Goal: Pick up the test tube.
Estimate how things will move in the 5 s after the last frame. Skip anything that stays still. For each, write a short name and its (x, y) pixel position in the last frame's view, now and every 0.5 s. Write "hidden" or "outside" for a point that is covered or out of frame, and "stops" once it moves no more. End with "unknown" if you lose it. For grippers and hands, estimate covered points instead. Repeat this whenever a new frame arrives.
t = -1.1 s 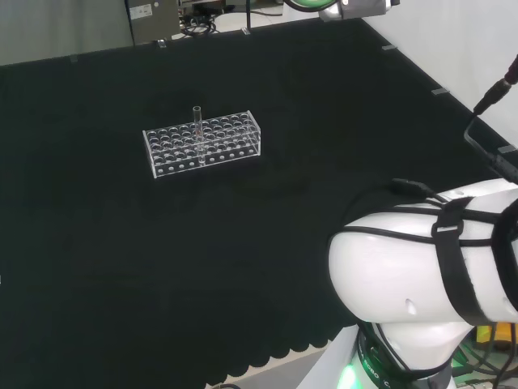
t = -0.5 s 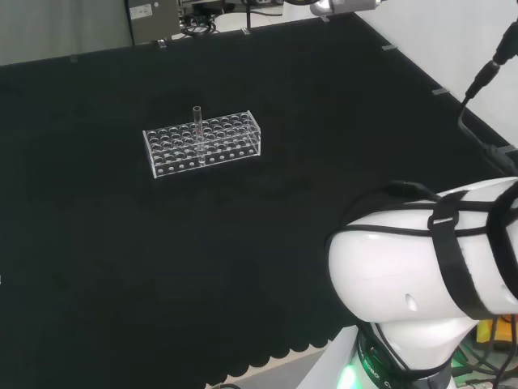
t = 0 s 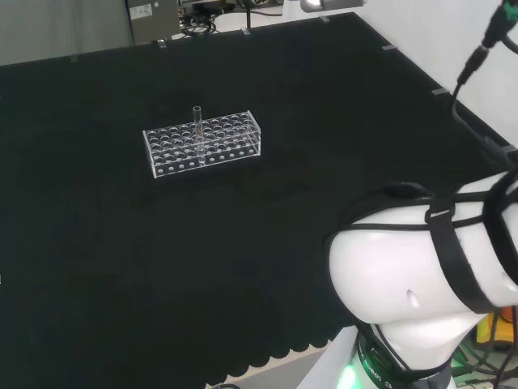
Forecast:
robot's hand: outside outside (214, 2) (205, 29) (204, 60) (201, 86) (196, 104) (201, 113) (204, 117) (207, 119) (208, 118)

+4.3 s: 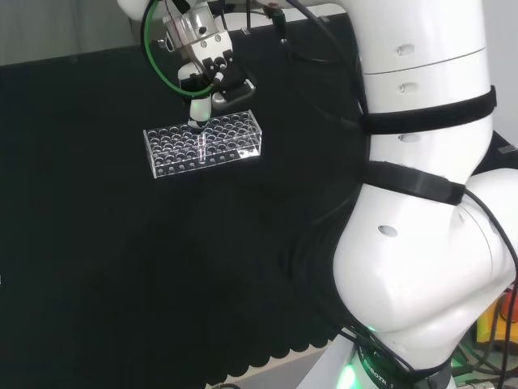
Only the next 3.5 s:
clear glass test tube: (202, 135) (201, 135) (200, 135) (199, 135) (198, 134) (198, 128) (199, 112) (206, 88)
robot's hand: (205, 119) (207, 119) (208, 116) (200, 117) (192, 119) (191, 109) (193, 93) (194, 66)

